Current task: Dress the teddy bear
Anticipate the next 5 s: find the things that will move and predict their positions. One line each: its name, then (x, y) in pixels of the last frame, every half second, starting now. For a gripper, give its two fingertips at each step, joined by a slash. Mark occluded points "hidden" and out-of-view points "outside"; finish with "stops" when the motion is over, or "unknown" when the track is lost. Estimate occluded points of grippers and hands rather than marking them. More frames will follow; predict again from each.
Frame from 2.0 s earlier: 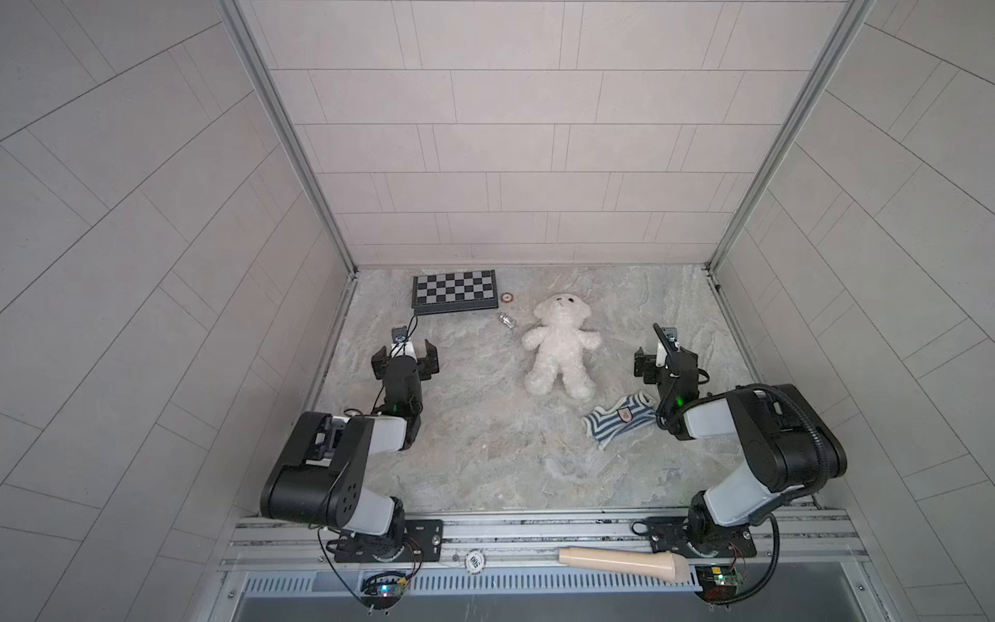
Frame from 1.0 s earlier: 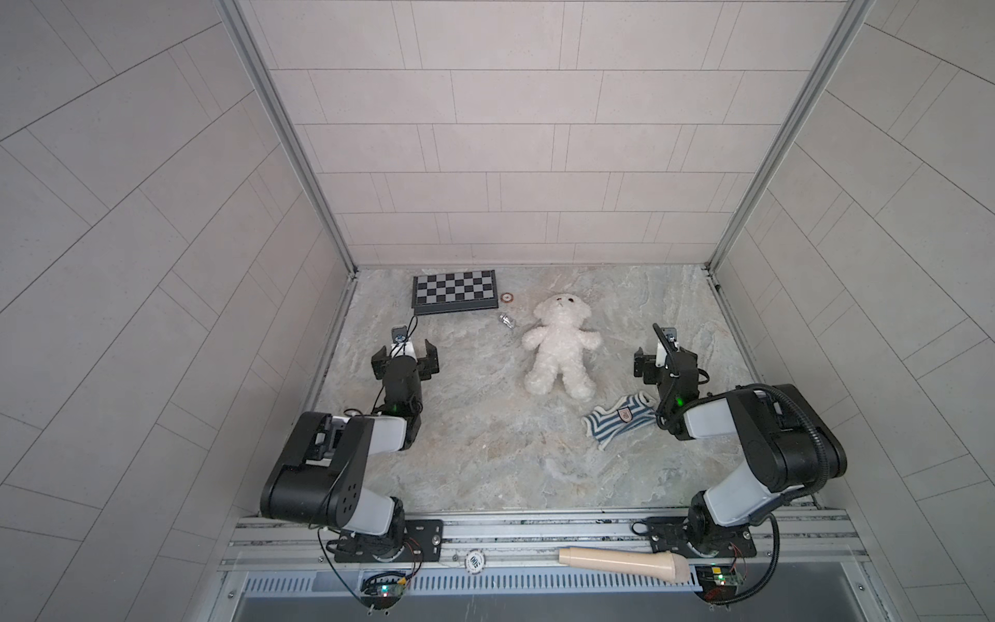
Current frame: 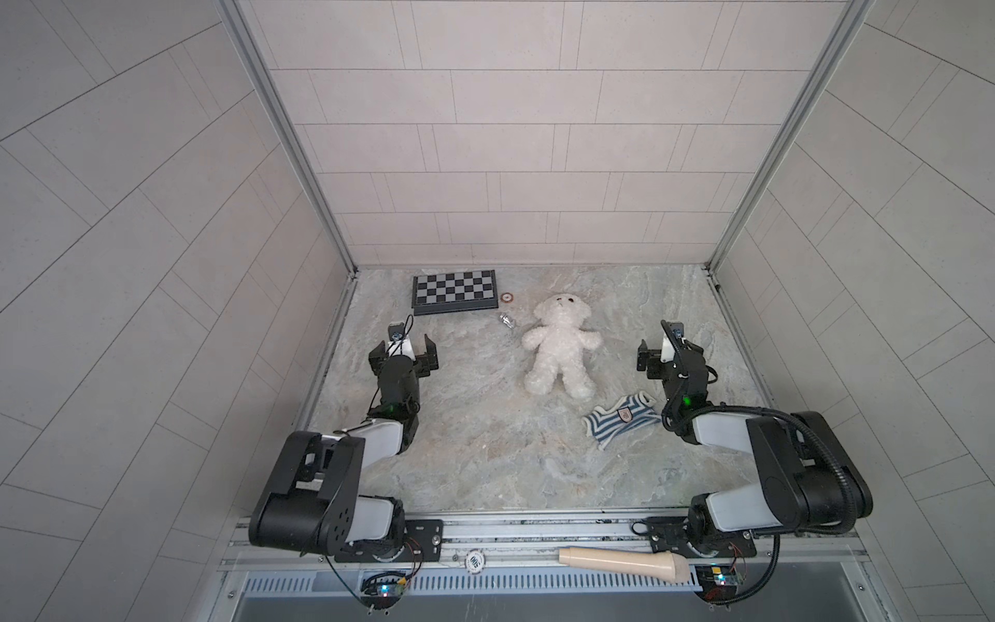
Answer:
white teddy bear: (561, 345) (561, 345) (561, 345) (561, 345) (561, 347) (549, 357) (533, 370) (524, 389) (518, 412) (515, 426) (512, 424)
left gripper: (381, 341)/(426, 333) (437, 336)/(466, 337) (493, 332)/(506, 341) (542, 329)/(544, 344) (563, 335)/(575, 348) (550, 353)/(565, 363) (529, 374)/(543, 381) (524, 386)/(539, 393) (530, 393)/(545, 401) stops
right gripper: (644, 339)/(684, 337) (630, 350)/(661, 345) (616, 360)/(637, 353) (605, 370)/(618, 361) (603, 377)/(616, 367) stops

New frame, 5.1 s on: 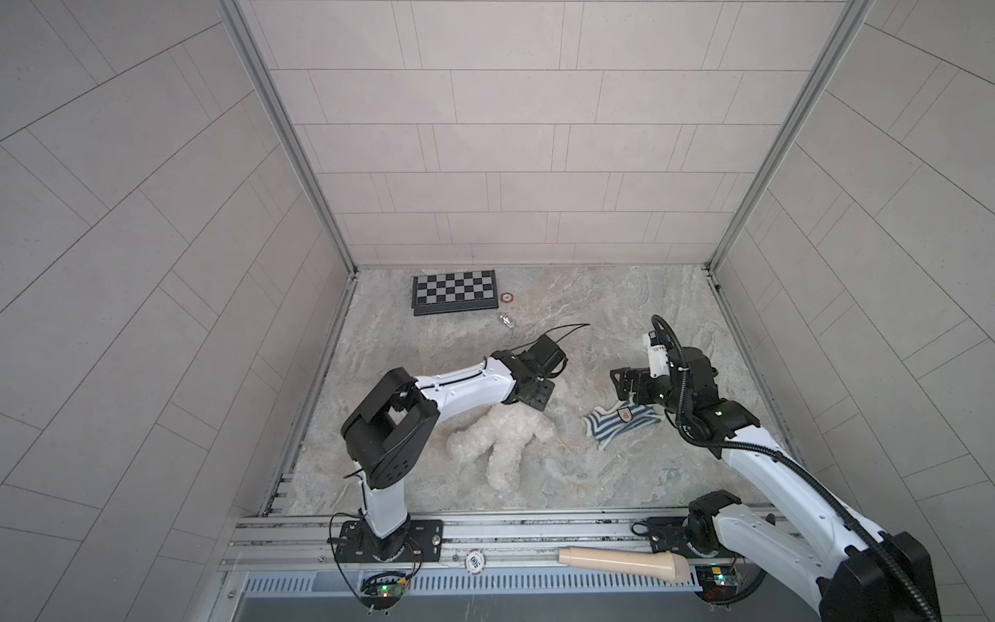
white teddy bear: (512, 423) (504, 432) (497, 418) (493, 416) (491, 416) (489, 419) (487, 423) (487, 423) (487, 423) (497, 435) (511, 449)
blue and white striped sweater: (622, 418) (622, 418) (622, 418) (614, 418) (607, 404) (600, 393) (597, 390) (597, 390) (597, 390) (592, 390) (585, 389)
left gripper: (527, 395)/(543, 404) (516, 403)/(533, 411) (494, 395)/(515, 403) (486, 397)/(506, 403) (483, 397)/(503, 404) (481, 400)/(501, 406) (479, 403)/(499, 409) (479, 403)/(499, 409) (479, 403)/(499, 409) (499, 410)/(516, 417) (523, 420)/(537, 428)
right gripper: (609, 376)/(622, 369) (602, 392)/(614, 383) (591, 423)/(603, 407) (585, 423)/(596, 411) (575, 400)/(582, 394) (576, 387)/(584, 384) (588, 391)/(597, 386) (588, 395)/(596, 389) (588, 393)/(595, 389) (589, 387)/(595, 384) (589, 382)/(594, 380)

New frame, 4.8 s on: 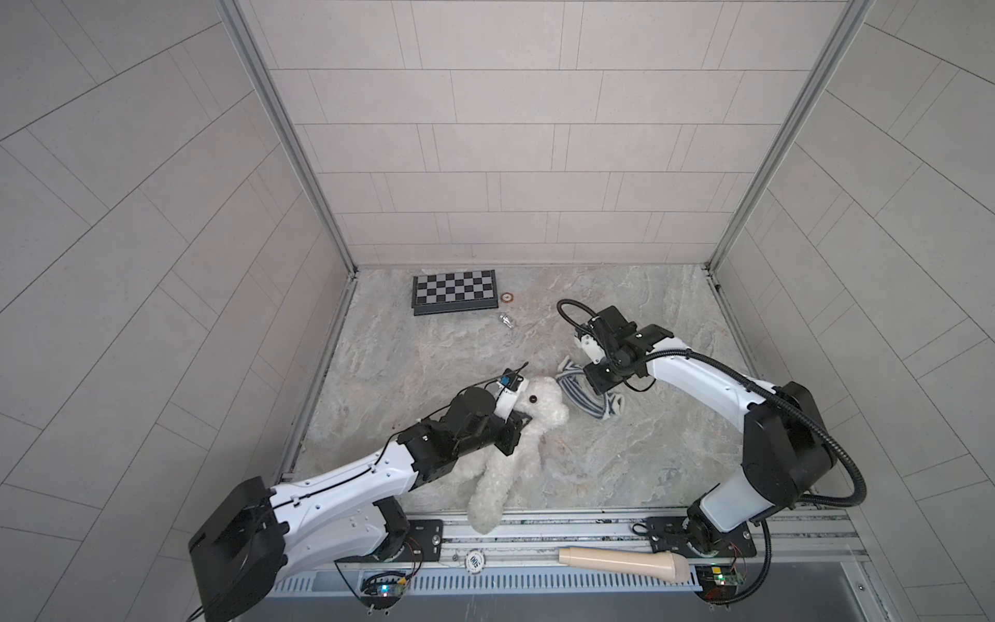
white teddy bear: (505, 445) (516, 451) (516, 445) (504, 437) (494, 431) (494, 426) (494, 416) stops
blue and white striped sweater: (588, 390) (578, 386) (550, 379) (522, 372) (512, 375) (513, 377) (519, 373) stops
left gripper: (515, 415)/(529, 423) (531, 423)/(545, 432) (530, 417)/(544, 425) (504, 404)/(519, 409) (496, 397)/(510, 401) (497, 403)/(510, 407) (501, 402)/(512, 406) stops
right gripper: (591, 383)/(595, 381) (583, 381)/(587, 380) (558, 384)/(563, 383) (544, 393)/(547, 390) (532, 406)/(535, 403) (524, 419)/(528, 411) (535, 412)/(543, 395) (546, 370)/(557, 351) (527, 356)/(538, 351) (521, 369)/(533, 363) (521, 377)/(531, 372)

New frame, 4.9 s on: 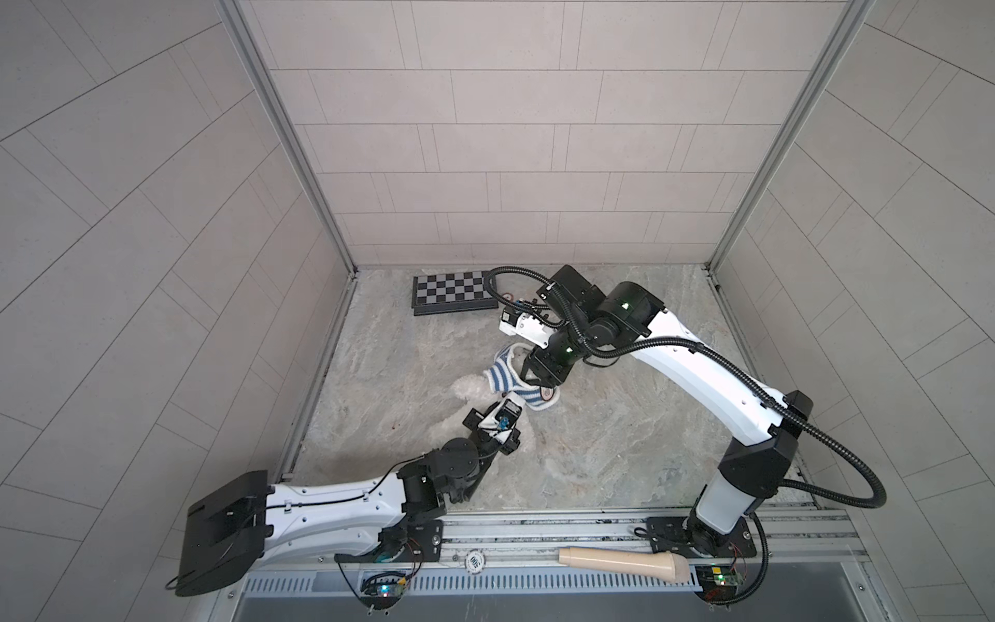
white teddy bear: (496, 409) (495, 410) (495, 410) (510, 398) (525, 383) (524, 385) (523, 391) (522, 396) (517, 407) (527, 413) (538, 422)
blue and white striped sweater: (524, 376) (522, 379) (521, 380) (533, 374) (550, 369) (553, 371) (552, 378) (551, 383) (552, 385) (553, 390) (560, 393)
left gripper: (507, 400)/(516, 404) (506, 400)/(515, 404) (505, 400)/(515, 404) (499, 391)/(520, 405) (492, 381)/(516, 396) (499, 379)/(511, 383) (513, 376)/(520, 380) (522, 375)/(525, 378) (510, 363)/(513, 366) (505, 380)/(507, 383) (514, 398)/(516, 402)
right gripper: (521, 376)/(532, 372) (519, 380)/(529, 375) (519, 382)/(528, 377) (532, 376)/(539, 371) (551, 372)/(556, 367) (558, 376)/(562, 371) (558, 382)/(562, 378) (558, 387)/(561, 383) (565, 393)/(567, 388) (570, 393)/(572, 389) (576, 394)/(578, 390)

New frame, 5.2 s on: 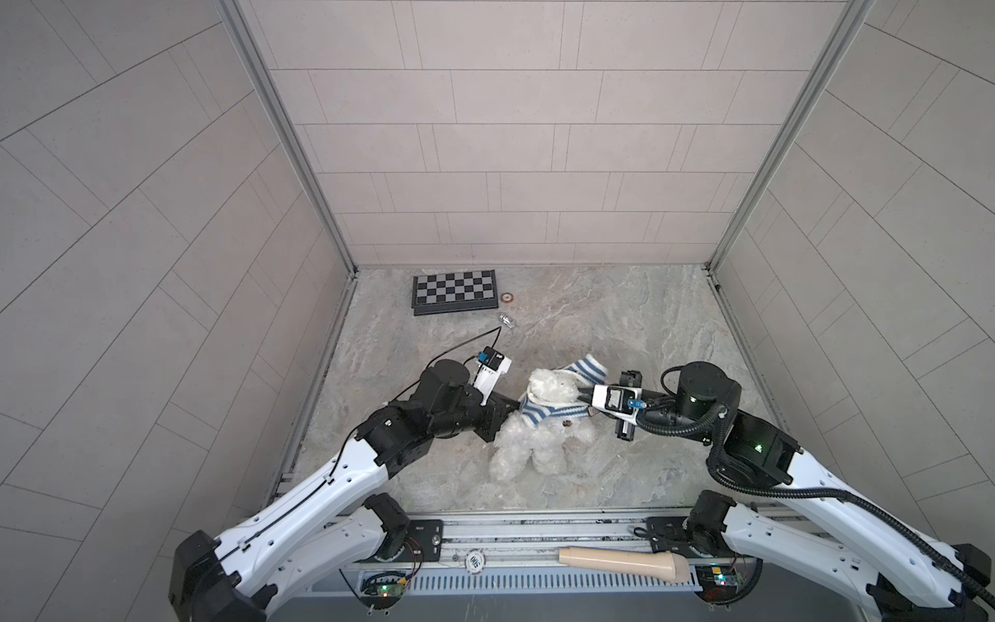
white teddy bear: (541, 426) (529, 407) (529, 411) (522, 417) (521, 421) (527, 423) (529, 412) (530, 402) (534, 392) stops
blue and white striped sweater: (563, 393) (555, 384) (552, 385) (547, 387) (544, 390) (547, 389) (542, 380) (537, 371) (536, 366) (548, 375) (548, 375)
left gripper: (519, 403)/(521, 407) (515, 389)/(516, 393) (503, 373)/(520, 397) (529, 359)/(547, 387) (541, 367)/(552, 390) (544, 372)/(554, 392) (536, 369)/(544, 385) (527, 366)/(535, 379) (523, 367)/(530, 376) (534, 378)/(540, 386) (534, 379)/(540, 387)
right gripper: (578, 395)/(580, 390) (572, 387)/(574, 383) (560, 387)/(562, 383) (554, 389)/(555, 384) (552, 392)/(554, 387) (549, 393)/(550, 389) (565, 376)/(571, 366) (581, 358)/(593, 343) (590, 343)/(604, 327) (572, 344)/(580, 336) (567, 351)/(572, 345)

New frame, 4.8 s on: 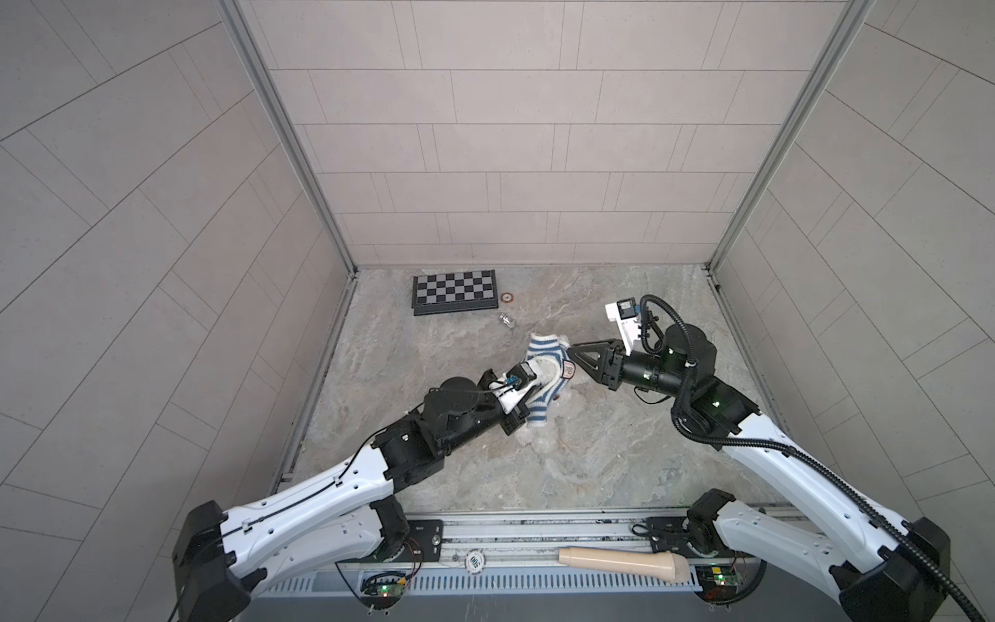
white teddy bear: (541, 390) (538, 389) (537, 399) (536, 409) (535, 414) (531, 414) (527, 409) (526, 388) (525, 367) (530, 369) (534, 373)
blue and white striped sweater: (549, 375) (548, 375) (545, 381) (540, 381) (537, 385) (535, 386) (533, 383) (529, 370) (525, 356) (530, 359) (534, 365)
left gripper: (535, 378)/(541, 386) (532, 380)/(538, 388) (523, 388)/(529, 395) (518, 385)/(526, 390) (513, 382)/(521, 386) (508, 377)/(516, 381) (504, 371)/(512, 374) (504, 362)/(510, 365) (504, 353)/(507, 356) (510, 357)/(513, 360) (513, 360)/(516, 364)
right gripper: (566, 351)/(572, 345) (569, 350)/(572, 345) (575, 362)/(577, 359) (564, 390)/(566, 382) (559, 406)/(560, 401) (552, 411)/(553, 406) (547, 412)/(549, 406) (553, 414)/(558, 399) (560, 415)/(567, 392) (541, 407)/(548, 393) (521, 412)/(526, 404)

